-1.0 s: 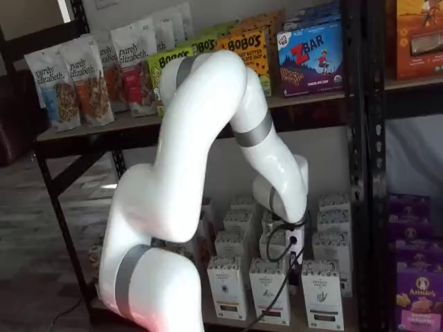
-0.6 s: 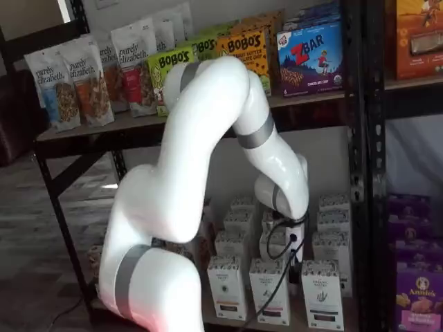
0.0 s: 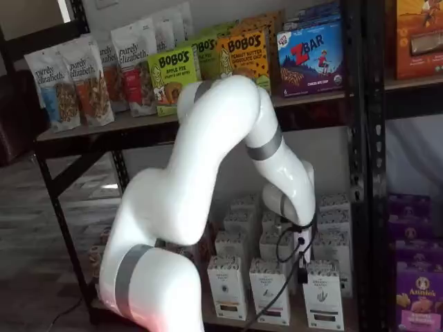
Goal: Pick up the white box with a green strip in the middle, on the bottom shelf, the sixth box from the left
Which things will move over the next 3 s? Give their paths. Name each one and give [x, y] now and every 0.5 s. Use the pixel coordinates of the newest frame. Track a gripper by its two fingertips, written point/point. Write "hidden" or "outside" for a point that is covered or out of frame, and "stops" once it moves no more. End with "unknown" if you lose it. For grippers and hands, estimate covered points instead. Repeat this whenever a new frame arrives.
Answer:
gripper: [303, 276]/[304, 251] [310, 277]/[310, 254] [312, 280]/[313, 258] [313, 280]/[314, 262] [313, 280]/[314, 262] [312, 279]/[312, 265] [311, 281]/[311, 267]

